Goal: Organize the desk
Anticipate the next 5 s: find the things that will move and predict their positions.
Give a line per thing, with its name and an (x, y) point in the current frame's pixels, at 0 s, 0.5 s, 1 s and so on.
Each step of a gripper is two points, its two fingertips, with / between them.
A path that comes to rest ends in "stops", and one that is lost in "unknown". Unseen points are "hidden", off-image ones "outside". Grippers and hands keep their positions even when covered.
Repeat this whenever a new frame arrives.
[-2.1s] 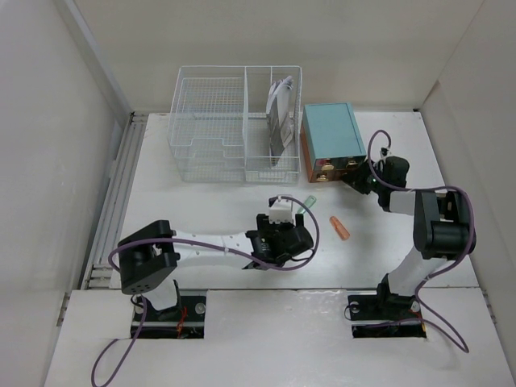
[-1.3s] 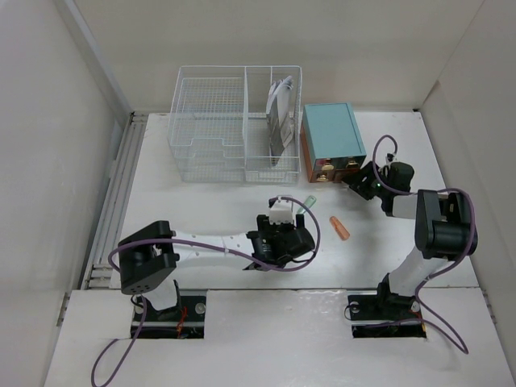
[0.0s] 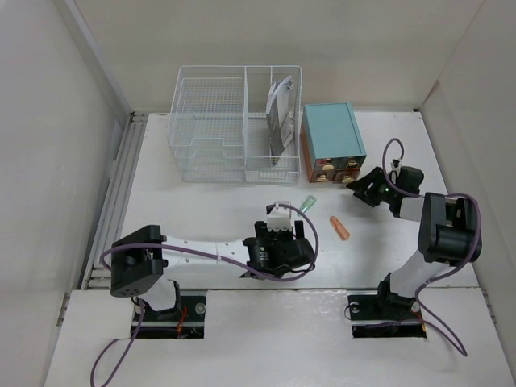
clear drawer with gold knob: (346, 172) (346, 172) (346, 174) (348, 181) (350, 190) stops
robot's left gripper: (273, 236)/(298, 237) (273, 237)/(298, 238) (275, 238)/(299, 239) (276, 240)/(300, 241) (278, 242)/(303, 243) (287, 232)/(305, 234) (291, 204)/(311, 211) (299, 202)/(310, 208) (300, 201)/(309, 206) (307, 202)/(309, 203) (303, 202)/(310, 206)
robot's right gripper: (348, 185)/(354, 192) (346, 176)/(351, 184) (342, 176)/(345, 181) (345, 182)/(348, 187) (347, 201)/(354, 208) (348, 203)/(354, 208) (348, 183)/(351, 181) (351, 186)/(356, 180) (358, 194)/(364, 187) (363, 230)/(366, 215) (356, 228)/(359, 213)

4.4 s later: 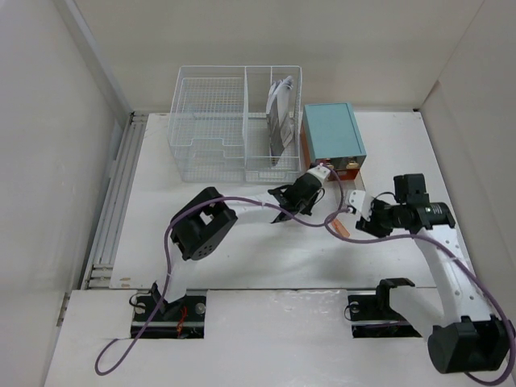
orange highlighter: (339, 227) (339, 227) (339, 227) (339, 227) (340, 227) (344, 228) (349, 233) (353, 232) (356, 219) (353, 197) (347, 188)
green highlighter: hidden hidden hidden (300, 198) (282, 209) (265, 209) (273, 209) (276, 204) (291, 183) (298, 184) (314, 193)
robot's left gripper: (307, 202)/(309, 203) (303, 202)/(311, 206) (298, 204)/(304, 207) (299, 197)/(306, 200) (272, 213)/(279, 216) (257, 216)/(264, 217) (265, 215)/(273, 217) (270, 210)/(277, 213) (283, 189)/(291, 191) (287, 187)/(294, 190) (308, 199)/(315, 203)
robot's right gripper: (363, 229)/(366, 215) (356, 228)/(359, 213) (359, 210)/(369, 197) (353, 220)/(361, 208) (338, 229)/(344, 218) (331, 230)/(337, 221) (334, 229)/(339, 220) (343, 231)/(345, 226) (344, 212)/(346, 207) (343, 181)/(347, 177) (341, 177)/(349, 170)

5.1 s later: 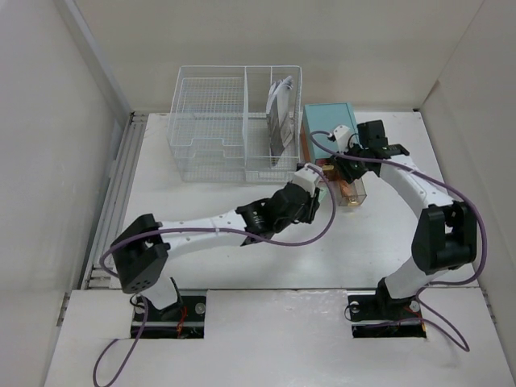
orange highlighter: (345, 189) (349, 191) (349, 191) (349, 191) (349, 191) (349, 191) (348, 190) (348, 185) (347, 181) (346, 178) (346, 177)
green highlighter: (319, 196) (349, 185) (356, 183) hidden (342, 193) hidden (342, 193) (342, 188) (340, 184) (339, 181) (338, 178)
clear drawer with gold knob: (351, 192) (351, 192) (351, 192) (351, 192) (351, 192) (351, 191) (350, 191) (349, 186) (348, 182) (347, 179) (346, 176)
robot's left gripper: (311, 200)/(318, 204) (339, 187)/(346, 191) (347, 183)/(353, 187) (339, 176)/(356, 186) (340, 173)/(356, 183) (314, 186)/(333, 197) (308, 186)/(328, 196) (311, 181)/(330, 190) (301, 195)/(320, 193) (311, 188)/(326, 180) (312, 186)/(325, 177)
robot's right gripper: (342, 177)/(350, 169) (379, 161)/(379, 161) (382, 170)/(382, 170) (382, 171)/(382, 171) (370, 189)/(370, 189) (366, 202)/(366, 202) (361, 204)/(361, 204) (358, 194)/(358, 194) (356, 192)/(356, 192) (354, 193)/(354, 193) (352, 187)/(352, 187)

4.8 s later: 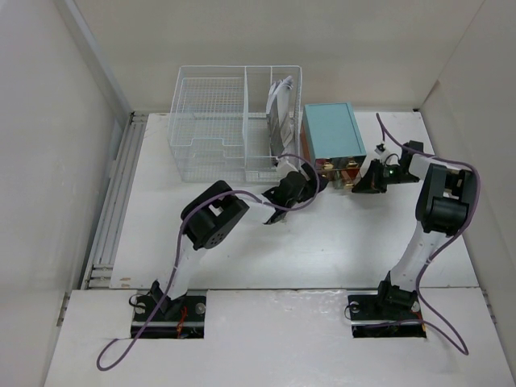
clear drawer with gold knob: (322, 173) (322, 173) (322, 173) (323, 175) (325, 186) (326, 191) (327, 194) stops
robot's left gripper: (312, 188)/(326, 180) (316, 183)/(326, 174) (320, 180)/(324, 176) (322, 187)/(326, 183) (325, 205)/(329, 202) (326, 214)/(330, 210) (322, 220)/(337, 211) (341, 238)/(343, 238) (267, 227)/(281, 224) (255, 215)/(268, 213) (267, 213)/(282, 214)
robot's right gripper: (352, 191)/(352, 191) (351, 184)/(351, 184) (350, 180)/(350, 180) (351, 183)/(351, 183) (352, 181)/(352, 181) (353, 175)/(353, 175) (358, 181)/(358, 181) (364, 177)/(381, 167) (343, 171)/(344, 170) (335, 173)/(337, 171) (332, 176)/(335, 173)

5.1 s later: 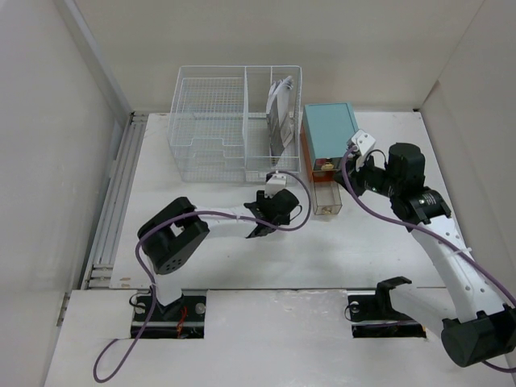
small tan eraser: hidden hidden hidden hidden (236, 215) (224, 225) (224, 226) (240, 226) hidden hidden hidden
long grey eraser: hidden (283, 214) (283, 214) (283, 214) (283, 214) hidden (281, 210) (288, 199) hidden hidden hidden
robot's left gripper: (268, 211)/(282, 213) (260, 209)/(274, 210) (264, 207)/(272, 208) (255, 214)/(261, 214) (221, 207)/(226, 205) (219, 217)/(224, 216) (220, 218)/(225, 217) (233, 217)/(238, 216) (274, 203)/(280, 203) (313, 183)/(319, 184) (321, 187)/(326, 188)
robot's right gripper: (332, 176)/(334, 173) (331, 176)/(333, 174) (331, 177)/(333, 174) (312, 193)/(328, 177) (293, 212)/(296, 209) (276, 218)/(286, 213) (272, 213)/(282, 208) (286, 203)/(289, 202) (322, 169)/(325, 168) (326, 188)/(334, 185) (337, 176)/(337, 176)

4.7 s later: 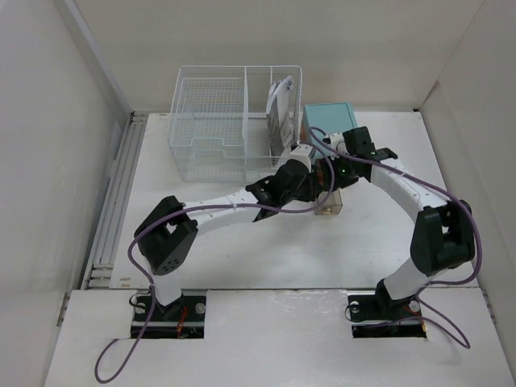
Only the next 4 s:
clear drawer with gold knob: (327, 198) (327, 198) (327, 198) (327, 198) (327, 191) (325, 180) (322, 173) stops
robot's left gripper: (315, 187)/(321, 189) (327, 184)/(333, 185) (320, 184)/(329, 186) (326, 210)/(328, 211) (319, 216)/(322, 218) (317, 194)/(321, 195) (316, 184)/(319, 185) (310, 193)/(323, 195) (322, 219)/(351, 235)
robot's right gripper: (324, 189)/(336, 184) (349, 170)/(349, 170) (347, 174)/(347, 174) (347, 175)/(347, 175) (352, 172)/(352, 172) (355, 170)/(355, 170) (355, 170)/(355, 170) (354, 170)/(354, 170) (355, 166)/(377, 157)

